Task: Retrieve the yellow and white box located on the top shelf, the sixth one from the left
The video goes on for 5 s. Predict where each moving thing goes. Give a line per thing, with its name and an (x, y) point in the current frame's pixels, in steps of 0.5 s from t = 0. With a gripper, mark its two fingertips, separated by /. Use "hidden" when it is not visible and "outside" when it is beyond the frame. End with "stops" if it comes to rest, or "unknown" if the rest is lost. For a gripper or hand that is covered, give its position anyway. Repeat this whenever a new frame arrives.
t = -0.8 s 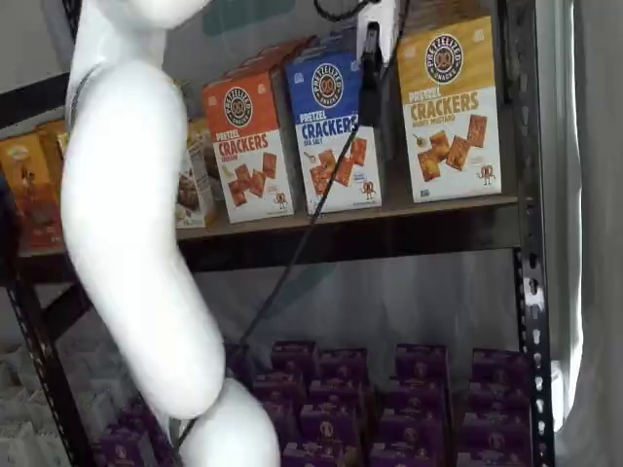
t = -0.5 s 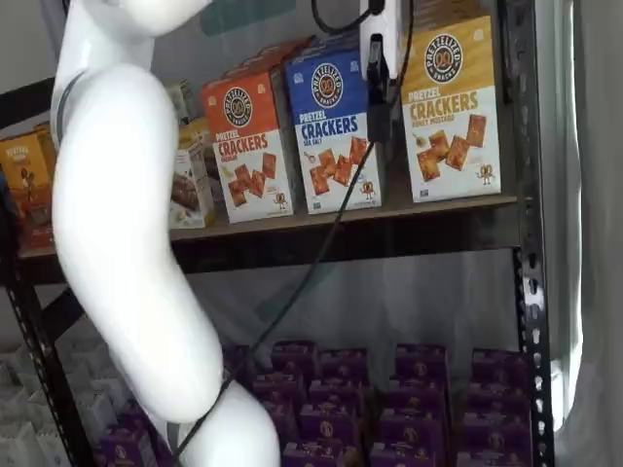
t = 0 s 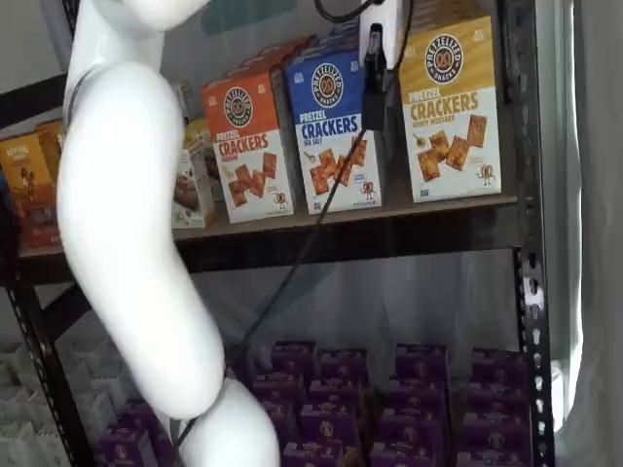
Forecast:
gripper: (372, 124)/(382, 101) (364, 95)/(376, 63) (355, 79)/(370, 42) (359, 69)/(374, 27) (373, 57)/(387, 14) (390, 53)/(400, 9) (405, 58)/(413, 17) (414, 59)/(420, 23) (416, 63)/(421, 33) (411, 65)/(415, 39) (417, 67)/(420, 43)

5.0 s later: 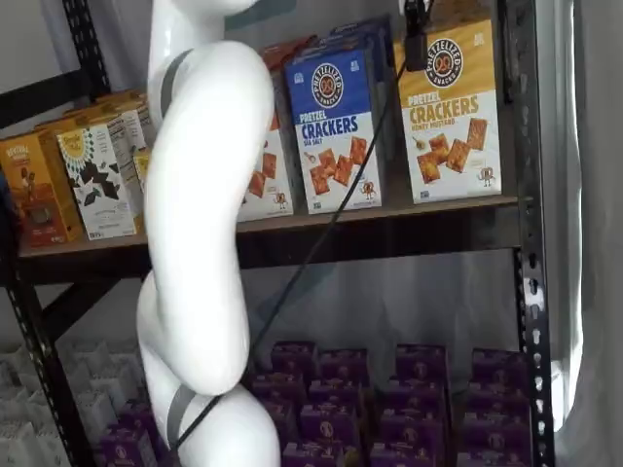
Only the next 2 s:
yellow and white pretzel crackers box: (449, 112) (449, 112) (449, 112) (443, 111) (431, 116)
gripper: (417, 67)/(420, 43) (418, 70)/(422, 48) (419, 68)/(422, 50) (416, 67)/(419, 51) (402, 64)/(406, 45)

